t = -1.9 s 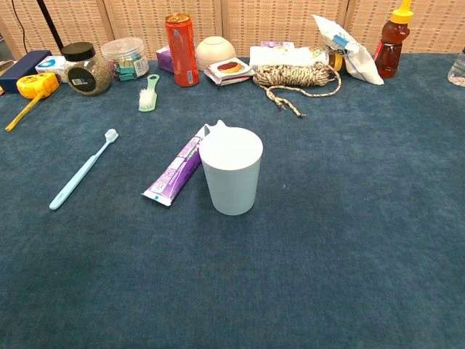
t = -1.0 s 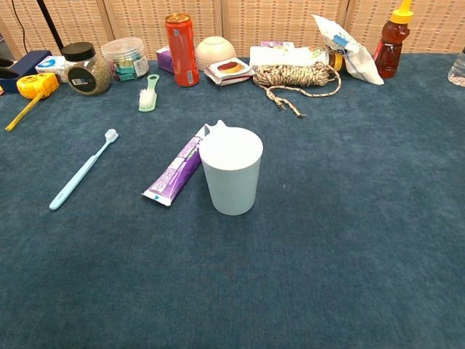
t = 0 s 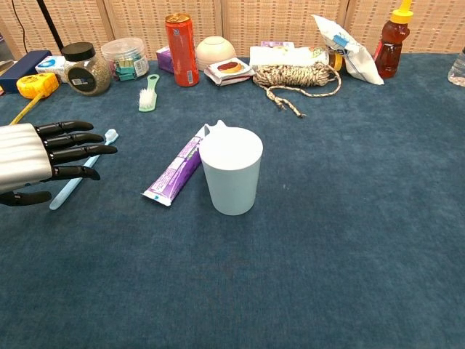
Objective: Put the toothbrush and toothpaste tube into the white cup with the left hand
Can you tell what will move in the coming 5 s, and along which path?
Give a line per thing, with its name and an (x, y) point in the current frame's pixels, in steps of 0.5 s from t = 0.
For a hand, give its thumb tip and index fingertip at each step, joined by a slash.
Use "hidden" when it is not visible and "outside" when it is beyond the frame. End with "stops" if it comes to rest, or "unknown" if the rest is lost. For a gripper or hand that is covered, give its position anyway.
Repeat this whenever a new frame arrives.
light blue toothbrush: (84, 170) (83, 170) (87, 168) (107, 162) (118, 159) (122, 157) (122, 157) (122, 157) (121, 159) (119, 167) (119, 162)
silver and black robot hand: (51, 196)/(100, 178) (60, 196)/(116, 171) (72, 194)/(133, 165) (101, 185)/(157, 149) (110, 178)/(164, 137) (104, 174)/(147, 142) (107, 170)/(137, 150) (114, 169)/(137, 157) (115, 169)/(130, 163) (117, 168)/(125, 164) (116, 162)/(124, 158)

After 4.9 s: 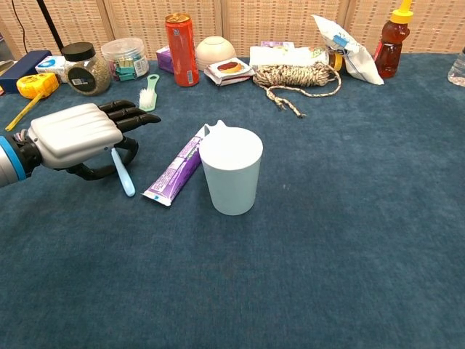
light blue toothbrush: (120, 168) (115, 137) (115, 93) (132, 50) (167, 55) (212, 79) (230, 133) (241, 166) stops
silver and black robot hand: (117, 168)/(125, 164) (112, 140)/(121, 134) (113, 100)/(123, 92) (131, 64)/(141, 54) (167, 71)/(179, 62) (212, 92)/(222, 84) (214, 105)/(233, 66) (187, 111)/(215, 51) (133, 111)/(170, 49) (140, 129)/(188, 84) (163, 146)/(212, 109)

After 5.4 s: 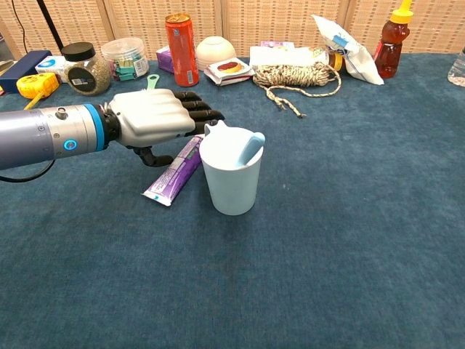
purple toothpaste tube: (181, 167) (177, 167) (174, 167) (174, 167) (174, 167) (164, 166) (144, 147) (137, 103) (167, 75) (217, 63) (230, 99)
silver and black robot hand: (173, 159)/(217, 125) (139, 161)/(195, 131) (125, 152)/(180, 121) (138, 154)/(191, 122) (157, 170)/(201, 146) (152, 164)/(177, 153) (129, 141)/(144, 131) (120, 100)/(135, 87) (149, 66)/(168, 53) (198, 44)/(223, 33) (217, 84)/(239, 77)

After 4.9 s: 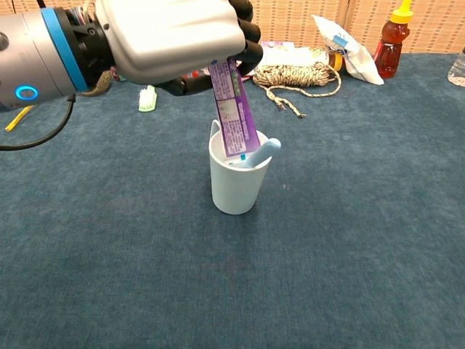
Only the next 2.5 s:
purple toothpaste tube: (230, 95) (229, 116) (225, 132) stops
silver and black robot hand: (217, 81)/(239, 73) (218, 100)/(239, 92) (211, 118)/(239, 110) (195, 97)/(248, 61) (112, 62)/(158, 0) (13, 63)/(51, 0)

